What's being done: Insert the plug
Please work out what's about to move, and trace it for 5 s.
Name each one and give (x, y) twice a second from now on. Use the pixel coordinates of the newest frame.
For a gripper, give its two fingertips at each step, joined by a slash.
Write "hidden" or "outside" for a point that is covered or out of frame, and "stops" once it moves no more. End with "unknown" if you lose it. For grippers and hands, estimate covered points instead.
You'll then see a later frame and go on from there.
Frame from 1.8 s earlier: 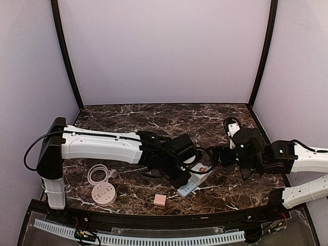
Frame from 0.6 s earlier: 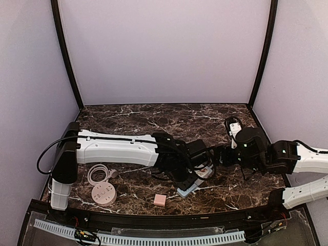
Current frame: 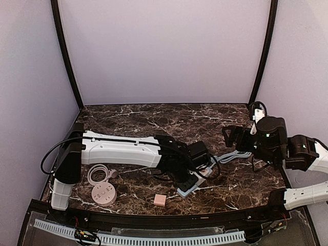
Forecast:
round pink power strip: (104, 194) (104, 194) (104, 194) (104, 194) (104, 194) (104, 194) (104, 194) (111, 195) (113, 195) (117, 191) (136, 182)
robot's left gripper: (184, 182)/(188, 186) (184, 182)/(188, 186) (184, 180)/(190, 186) (180, 177)/(190, 188) (143, 160)/(159, 172) (102, 163)/(119, 168) (99, 170)/(113, 173) (102, 173)/(119, 175) (105, 176)/(117, 178) (114, 176)/(120, 177) (137, 167)/(141, 166)
robot's right gripper: (223, 129)/(243, 132) (220, 126)/(240, 128) (219, 127)/(239, 128) (219, 125)/(239, 127) (217, 127)/(237, 128) (216, 129)/(237, 129) (216, 130)/(236, 130) (216, 131)/(236, 131) (215, 132)/(236, 131) (213, 133)/(234, 132) (212, 136)/(233, 134)

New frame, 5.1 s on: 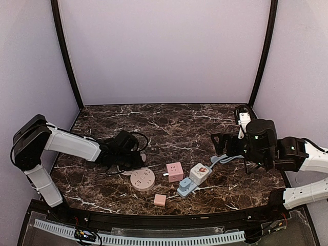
small pink plug: (160, 200) (160, 200) (160, 200) (160, 200) (160, 200) (160, 200) (160, 199) (160, 198) hidden (160, 161) (161, 161)
robot's left gripper: (139, 165)/(144, 164) (136, 163)/(144, 158) (126, 156)/(142, 150) (130, 164)/(146, 175) (148, 180)/(155, 198) (159, 188)/(160, 204) (161, 194)/(159, 208) (161, 194)/(160, 203) (163, 170)/(165, 180) (159, 159)/(163, 169) (158, 158)/(162, 168)
robot's right gripper: (212, 136)/(232, 134) (209, 138)/(229, 135) (194, 149)/(213, 141) (196, 146)/(214, 139) (202, 146)/(219, 138) (205, 148)/(221, 140) (205, 149)/(221, 141) (203, 150)/(219, 142) (185, 150)/(201, 145) (165, 158)/(180, 155) (156, 164)/(167, 162)

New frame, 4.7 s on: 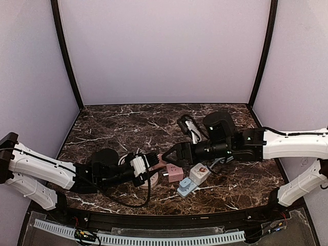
round pink power strip: (146, 177) (146, 177) (146, 177) (146, 177) (146, 177) (149, 178) (156, 185) (159, 190) stops
small pink plug: (160, 161) (161, 161) (160, 161) (164, 156) (177, 149) (183, 149) (184, 153) (176, 165) hidden hidden hidden
robot's left gripper: (156, 157)/(161, 167) (158, 158)/(163, 168) (158, 155)/(163, 168) (139, 148)/(154, 168) (124, 155)/(138, 162) (139, 165)/(149, 170) (152, 171)/(158, 176) (149, 166)/(159, 175) (120, 149)/(137, 158) (112, 148)/(130, 156) (112, 147)/(130, 156)
robot's right gripper: (163, 158)/(176, 156) (154, 162)/(163, 160) (157, 162)/(161, 161) (159, 156)/(164, 154) (176, 144)/(180, 142) (183, 147)/(188, 145) (185, 148)/(189, 146) (178, 166)/(182, 163) (162, 179)/(165, 176) (161, 182)/(164, 179) (163, 181)/(167, 178)

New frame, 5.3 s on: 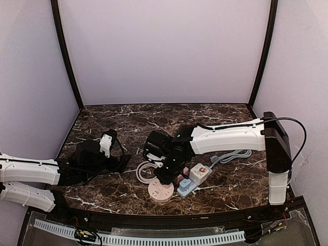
round pink power strip: (161, 190) (158, 189) (146, 186) stops
pink cube adapter: (178, 172) (178, 172) (178, 172) (178, 172) (178, 172) (178, 172) (178, 172) (179, 172) (177, 171) (174, 169) (171, 166)
robot's left gripper: (112, 147)/(130, 156) (112, 147)/(130, 156) (109, 146)/(128, 154) (108, 145)/(126, 152) (108, 145)/(126, 153) (131, 144)/(146, 155) (165, 161)/(176, 176) (171, 164)/(181, 177) (175, 165)/(183, 174) (167, 162)/(174, 173) (165, 160)/(169, 174)
robot's right gripper: (163, 182)/(166, 179) (159, 183)/(162, 179) (146, 180)/(150, 176) (143, 179)/(148, 174) (136, 173)/(150, 162) (166, 156)/(184, 145) (192, 141)/(213, 135) (197, 141)/(217, 136) (198, 140)/(218, 135) (194, 140)/(213, 135) (177, 159)/(194, 151)

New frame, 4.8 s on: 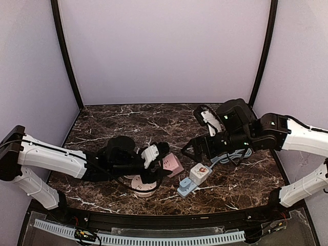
round pink power strip: (144, 186) (144, 186) (144, 186) (144, 186) (144, 186) (144, 186) (144, 186) (145, 186) (148, 186) (153, 180) (158, 174)
small pink plug: hidden (147, 177) (147, 177) (147, 177) (147, 177) (147, 177) (147, 177) (147, 177) (149, 175) (153, 170) (154, 165)
pink cube adapter: (172, 165) (169, 168) (169, 168) (169, 168) (179, 162) (193, 155) (197, 156) (198, 158) (197, 159) (199, 158) (201, 157)
robot's left gripper: (166, 158)/(171, 172) (164, 160)/(167, 175) (164, 161)/(166, 177) (163, 160)/(166, 176) (156, 155)/(162, 182) (154, 160)/(154, 183) (147, 164)/(144, 184) (150, 169)/(147, 184) (150, 171)/(149, 177) (154, 166)/(154, 171) (153, 159)/(156, 162)
robot's right gripper: (182, 151)/(201, 144) (171, 164)/(187, 158) (165, 169)/(179, 166) (167, 167)/(177, 166) (178, 163)/(189, 161) (193, 155)/(205, 152) (198, 155)/(209, 152) (199, 158)/(210, 155) (198, 160)/(209, 156) (200, 159)/(211, 155) (202, 157)/(213, 153)

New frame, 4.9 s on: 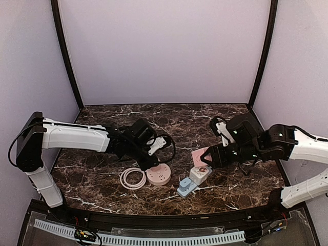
pink cube adapter: (201, 157) (197, 156) (186, 160) (174, 168) (166, 170) (166, 166) (166, 167) (166, 168) (164, 169) stops
robot's left gripper: (154, 160)/(156, 164) (144, 157)/(156, 168) (124, 133)/(142, 145) (107, 133)/(127, 140) (103, 135)/(124, 140) (98, 135)/(118, 139) stops
robot's right gripper: (202, 157)/(213, 154) (198, 156)/(209, 152) (189, 157)/(200, 153) (171, 168)/(183, 162) (159, 174)/(171, 168) (161, 167)/(172, 161) (161, 169)/(172, 163) (161, 170)/(171, 163) (159, 170)/(169, 162) (157, 172)/(168, 164) (157, 173)/(167, 165)

